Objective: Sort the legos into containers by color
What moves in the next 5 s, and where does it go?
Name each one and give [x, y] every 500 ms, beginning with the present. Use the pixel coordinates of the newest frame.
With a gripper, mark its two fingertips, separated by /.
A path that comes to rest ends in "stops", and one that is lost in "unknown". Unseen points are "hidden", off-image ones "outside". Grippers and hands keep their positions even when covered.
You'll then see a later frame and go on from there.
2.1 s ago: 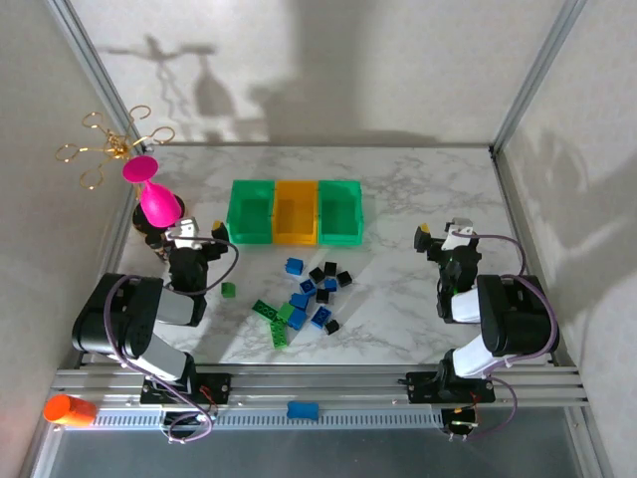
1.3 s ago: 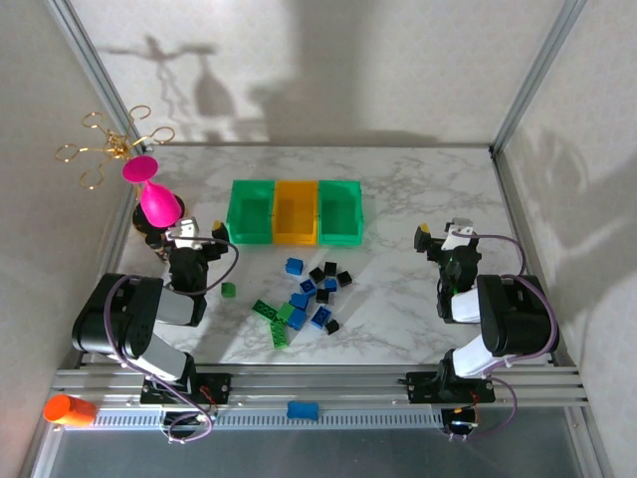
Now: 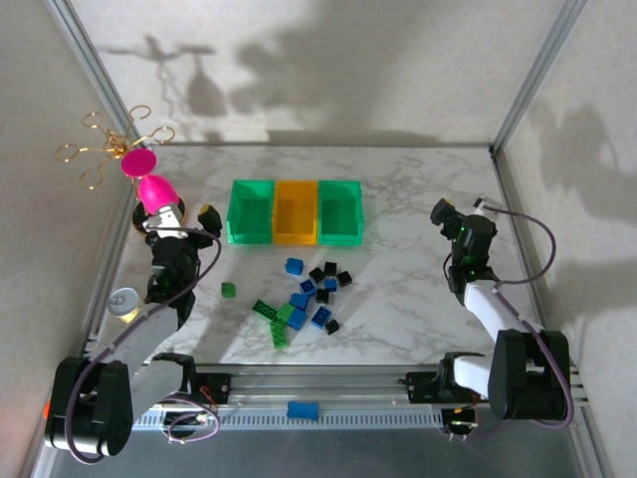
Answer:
robot's left gripper: [172, 218]/[205, 206] [191, 220]/[221, 208] [245, 239]/[277, 236] [275, 259]/[303, 261] [287, 260]/[308, 261] [287, 260]/[303, 262] [286, 261]/[304, 263] [287, 262]/[302, 263] [282, 253]/[297, 254] [252, 223]/[266, 221] [242, 208]/[256, 205]
robot's right gripper: [447, 202]/[477, 220] [423, 207]/[453, 221] [361, 238]/[391, 243] [345, 262]/[375, 265] [347, 260]/[377, 264] [347, 259]/[377, 263] [348, 259]/[378, 263] [349, 257]/[379, 261] [344, 259]/[374, 262] [327, 257]/[357, 258] [327, 251]/[357, 253]

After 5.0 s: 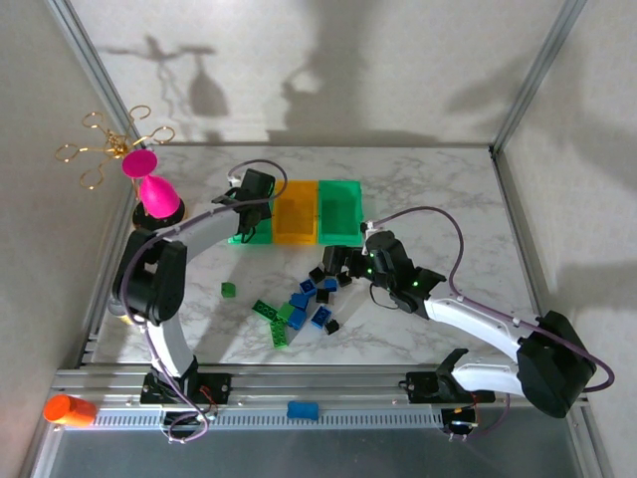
robot's left gripper: [242, 208]/[256, 205] [243, 209]/[260, 205] [243, 198]/[261, 193] [280, 250]/[301, 250] [296, 283]/[317, 287] [301, 283]/[320, 286] [303, 283]/[318, 286] [302, 278]/[316, 280] [272, 235]/[288, 234] [239, 198]/[253, 194] [242, 197]/[256, 194]
robot's right gripper: [327, 251]/[357, 253] [326, 247]/[357, 248] [328, 246]/[359, 247] [339, 254]/[368, 256] [347, 264]/[375, 268] [347, 263]/[375, 267] [347, 262]/[375, 267] [346, 262]/[374, 266] [331, 252]/[358, 255] [325, 244]/[351, 246] [324, 244]/[351, 246]

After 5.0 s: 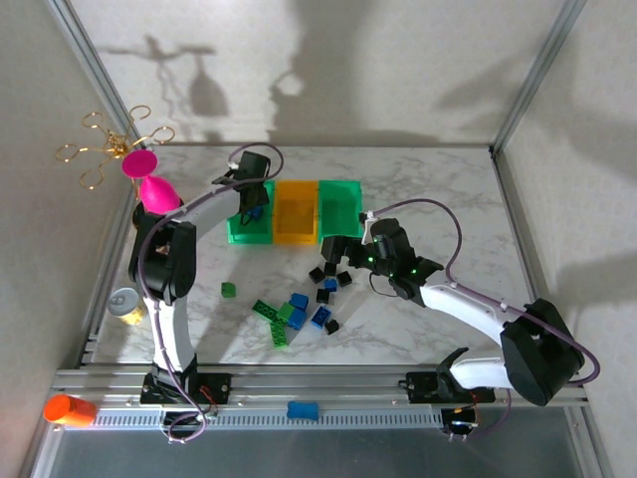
robot's left gripper: [242, 197]/[256, 194] [242, 196]/[259, 193] [234, 184]/[252, 179] [275, 227]/[294, 226] [303, 270]/[323, 273] [291, 290]/[312, 294] [292, 297]/[310, 300] [291, 295]/[306, 298] [277, 254]/[292, 255] [244, 215]/[259, 212] [243, 208]/[257, 205]
robot's right gripper: [324, 244]/[351, 246] [324, 243]/[352, 245] [333, 237]/[360, 240] [348, 257]/[376, 262] [355, 276]/[382, 283] [354, 283]/[380, 290] [353, 282]/[379, 289] [353, 282]/[379, 289] [345, 268]/[370, 274] [330, 262]/[355, 266] [327, 260]/[352, 264]

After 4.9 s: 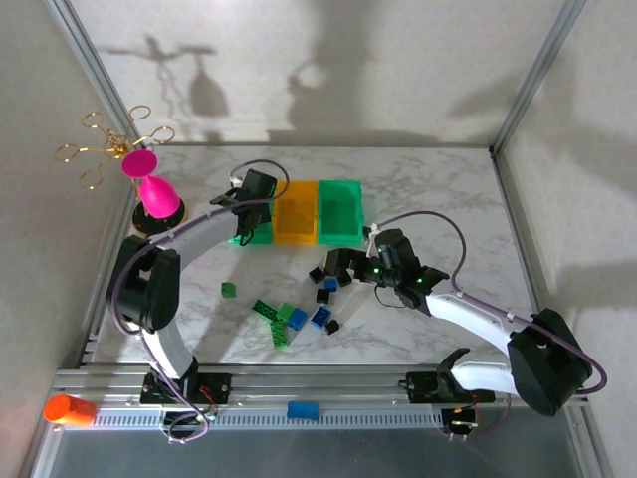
robot's left gripper: [241, 211]/[255, 208] [241, 212]/[256, 210] [241, 208]/[258, 205] [241, 196]/[259, 193] [292, 252]/[310, 252] [312, 284]/[331, 286] [322, 281]/[340, 283] [324, 279]/[340, 282] [327, 279]/[338, 281] [327, 270]/[338, 271] [286, 230]/[297, 229]
robot's right gripper: [327, 260]/[353, 264] [326, 260]/[352, 264] [325, 255]/[352, 259] [336, 249]/[362, 254] [354, 268]/[381, 275] [363, 283]/[390, 291] [370, 281]/[396, 293] [372, 281]/[398, 293] [372, 283]/[399, 295] [371, 282]/[398, 293] [342, 266]/[368, 271]

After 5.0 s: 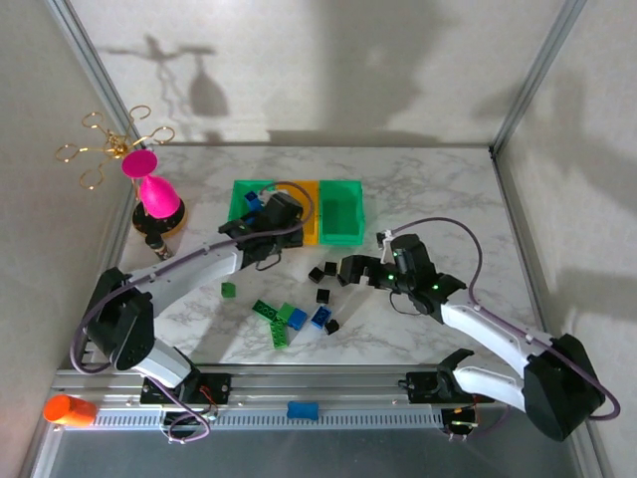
robot's left gripper: [284, 229]/[296, 228] [244, 213]/[255, 210] [241, 207]/[254, 204] [241, 205]/[255, 202] [245, 217]/[260, 214] [277, 274]/[294, 276] [291, 319]/[309, 322] [290, 327]/[309, 329] [288, 317]/[313, 320] [290, 310]/[309, 313] [295, 308]/[307, 310]
robot's right gripper: [342, 266]/[368, 271] [324, 258]/[349, 261] [325, 257]/[350, 260] [326, 257]/[352, 259] [329, 261]/[355, 262] [338, 285]/[362, 285] [347, 296]/[373, 297] stops

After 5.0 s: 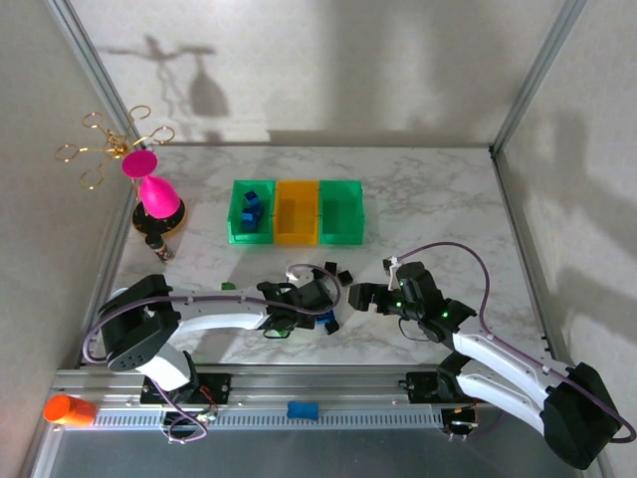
robot's left gripper: [295, 308]/[307, 310] [282, 252]/[295, 251] [247, 210]/[258, 208] [250, 204]/[262, 201] [248, 201]/[263, 198] [263, 221]/[280, 220] [303, 287]/[324, 289] [312, 313]/[337, 316] [317, 317]/[341, 319] [319, 315]/[338, 317] [324, 302]/[343, 304]
robot's right gripper: [350, 293]/[376, 295] [342, 278]/[368, 279] [336, 269]/[361, 271] [334, 268]/[360, 269] [334, 265]/[359, 266] [345, 263]/[372, 268] [360, 281]/[387, 288] [364, 284]/[391, 292] stops

